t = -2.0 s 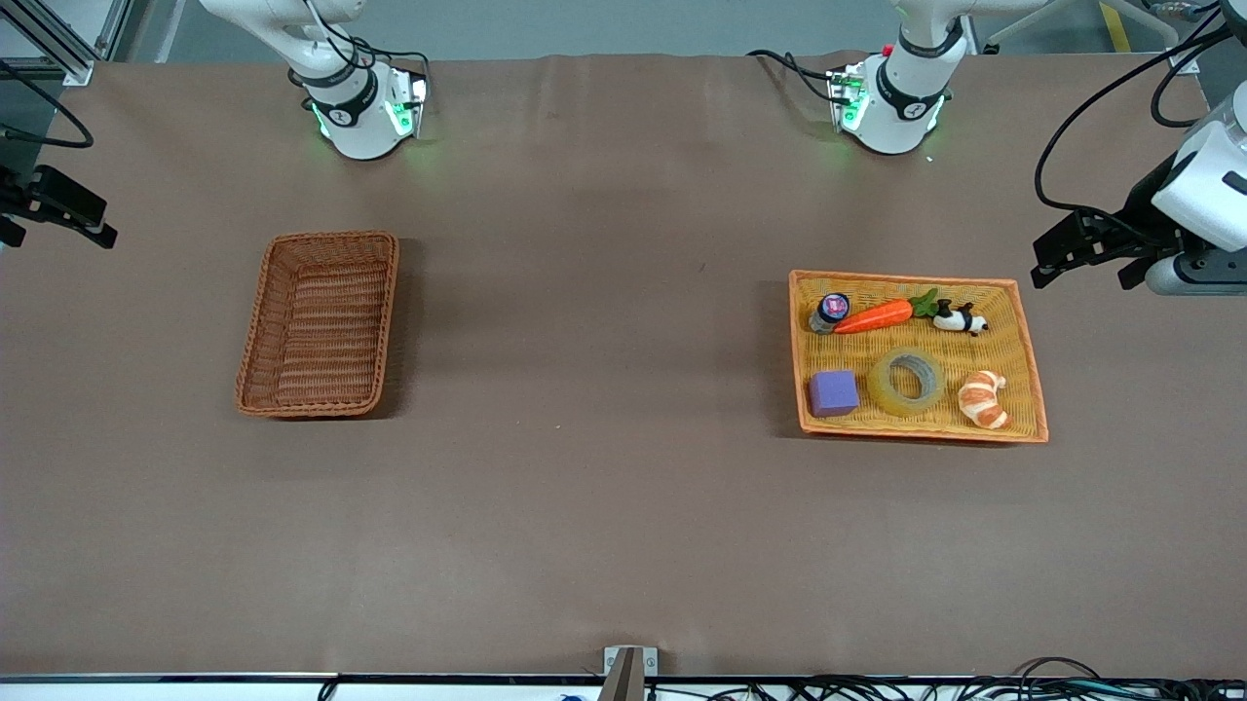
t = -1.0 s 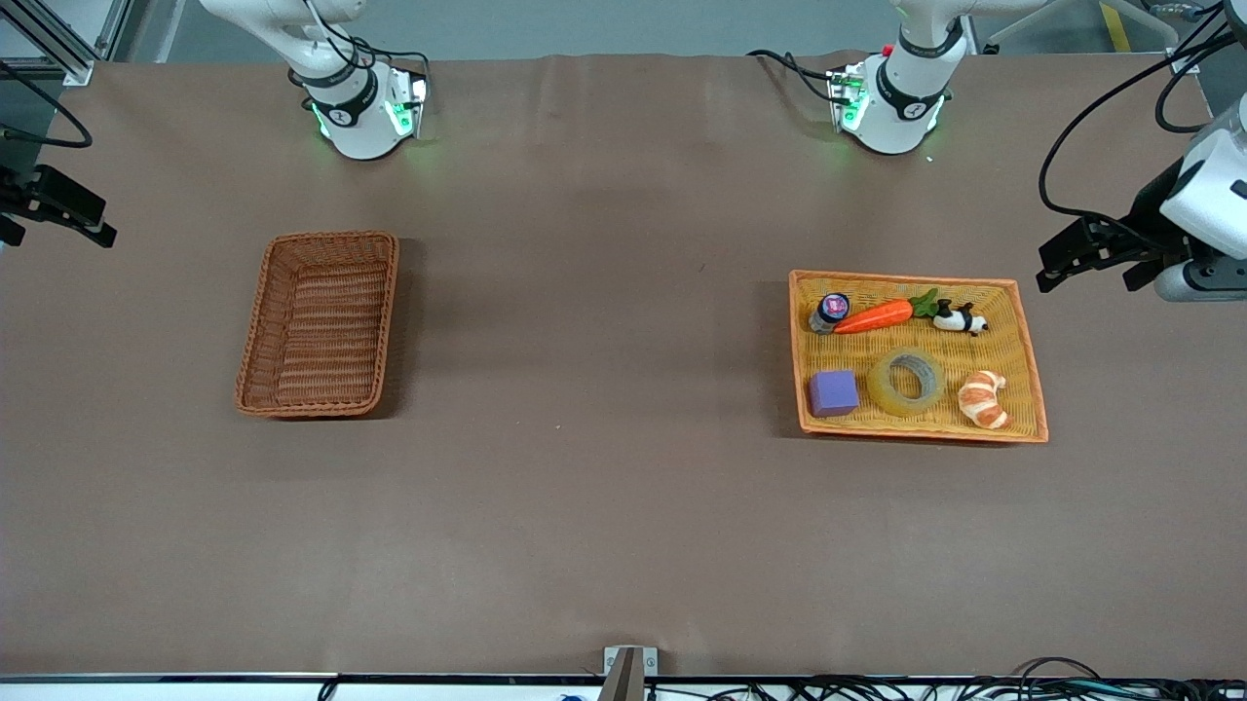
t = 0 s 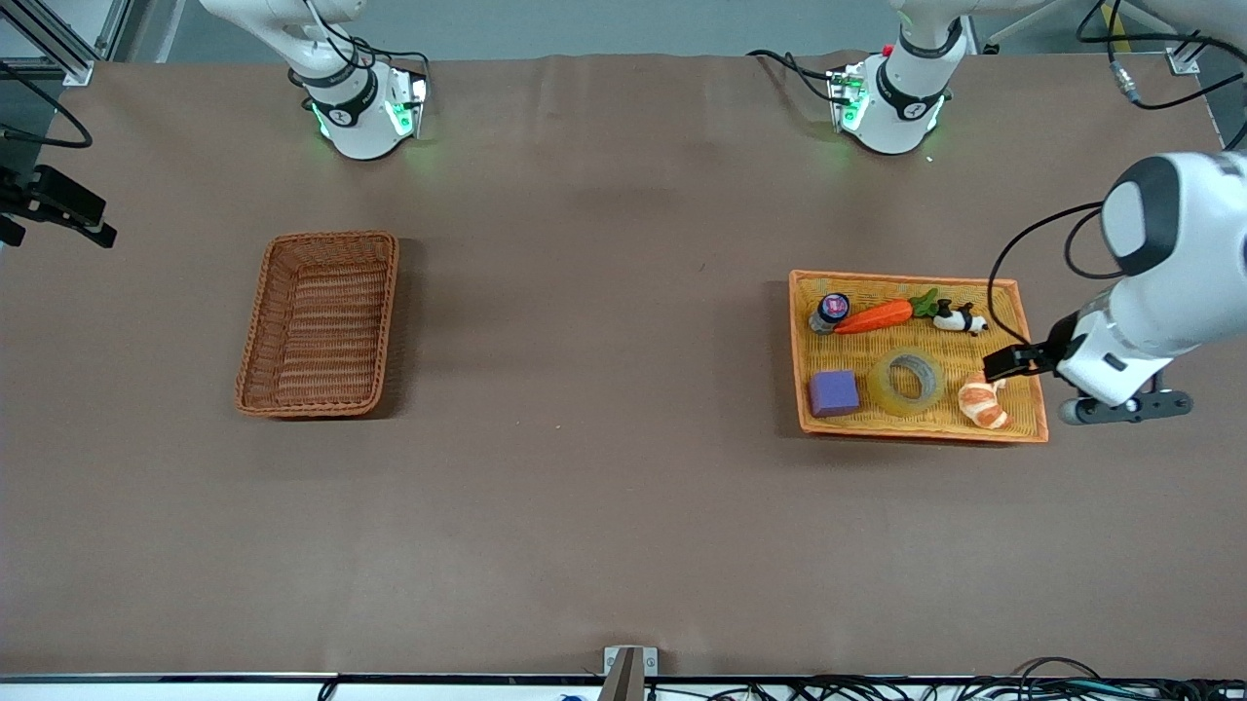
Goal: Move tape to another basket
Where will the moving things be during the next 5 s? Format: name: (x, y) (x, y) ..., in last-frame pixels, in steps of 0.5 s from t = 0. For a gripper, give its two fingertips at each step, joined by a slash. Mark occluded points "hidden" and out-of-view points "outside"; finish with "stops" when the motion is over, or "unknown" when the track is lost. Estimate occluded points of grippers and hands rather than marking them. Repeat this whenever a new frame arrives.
yellowish tape roll: (906, 382) (906, 382) (906, 382) (911, 377) (927, 362) (892, 356) (769, 364) (668, 357) (598, 359) (577, 358) (572, 355)
robot's left gripper: (990, 376)/(1052, 370) (940, 380)/(993, 375) (912, 379)/(959, 374) (916, 382)/(939, 380) (941, 366)/(953, 365) (939, 363)/(954, 364) (790, 375)/(804, 379) (668, 367)/(680, 371) (599, 359)/(610, 363) (585, 356)/(596, 362) (564, 349)/(605, 368)
robot's right gripper: (24, 238)/(109, 240) (30, 240)/(114, 241) (35, 241)/(118, 242) (34, 241)/(117, 242) (35, 241)/(117, 242) (38, 243)/(120, 245) (44, 247)/(125, 249) (44, 248)/(125, 249) (63, 259)/(141, 260) (136, 297)/(206, 295) (240, 322)/(305, 314)

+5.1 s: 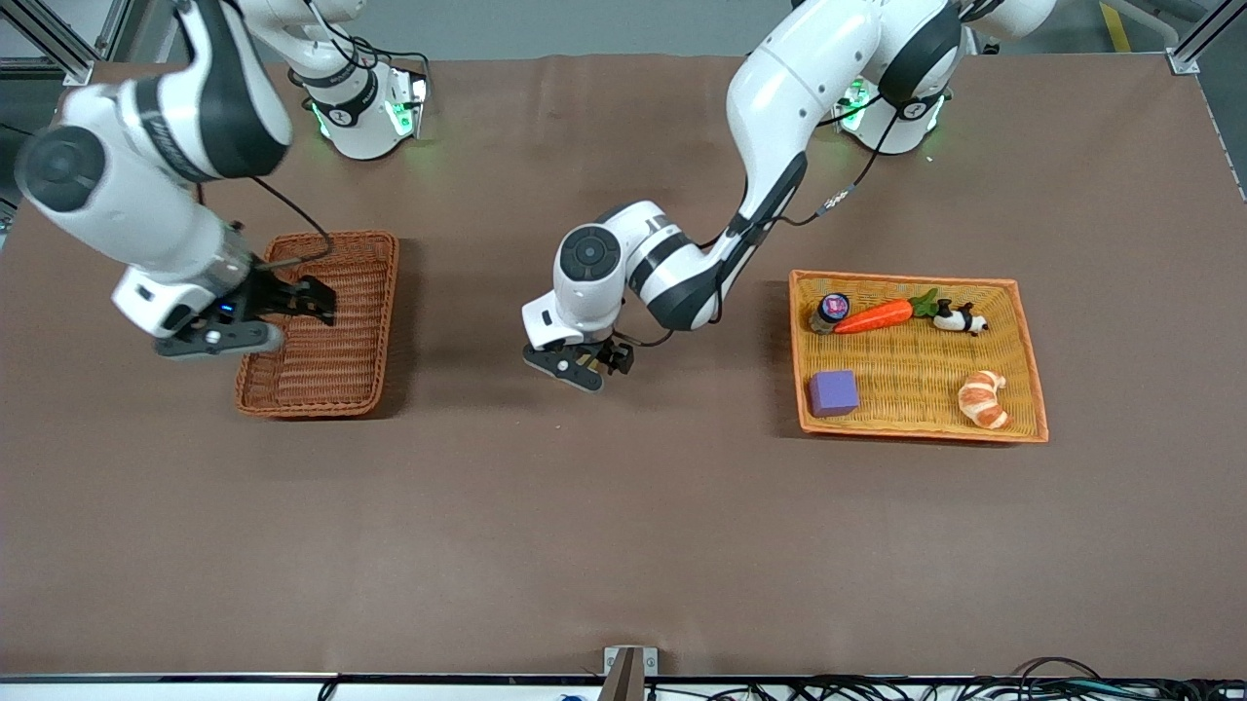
yellowish tape roll: (571, 354) (569, 351) (568, 348) (567, 347) (567, 347) (566, 350) (547, 364) (417, 357) (285, 316) (300, 305) (330, 308)
robot's left gripper: (561, 346)/(608, 367) (601, 337)/(662, 341) (729, 375)/(798, 371) (806, 386)/(881, 382) (868, 396)/(945, 388) (932, 391)/(1013, 383) (1011, 338)/(1093, 339) (1106, 287)/(1189, 288) (1084, 288)/(1163, 287) (1049, 301)/(1126, 302) (1045, 305)/(1124, 304)
robot's right gripper: (267, 329)/(330, 320) (402, 346)/(459, 340) (475, 364)/(527, 360) (515, 359)/(565, 357) (519, 360)/(564, 356) (535, 360)/(550, 359) (522, 367)/(534, 368) (374, 362)/(388, 363) (240, 320)/(255, 319) (273, 311)/(286, 310) (299, 314)/(310, 313)

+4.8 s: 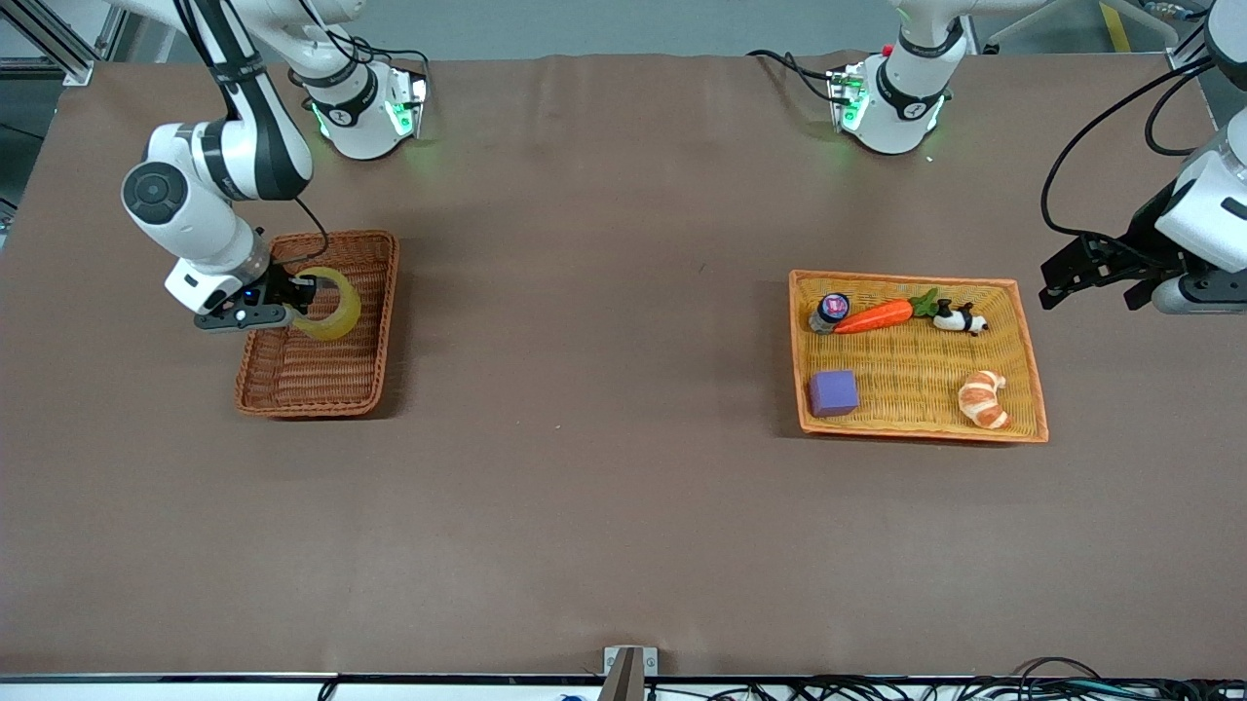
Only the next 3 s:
robot's right gripper: (289, 309)/(301, 308) (304, 317)/(317, 316) (247, 335)/(300, 331) (128, 308)/(200, 307) (27, 257)/(114, 259) (16, 248)/(101, 250) (18, 248)/(103, 250)

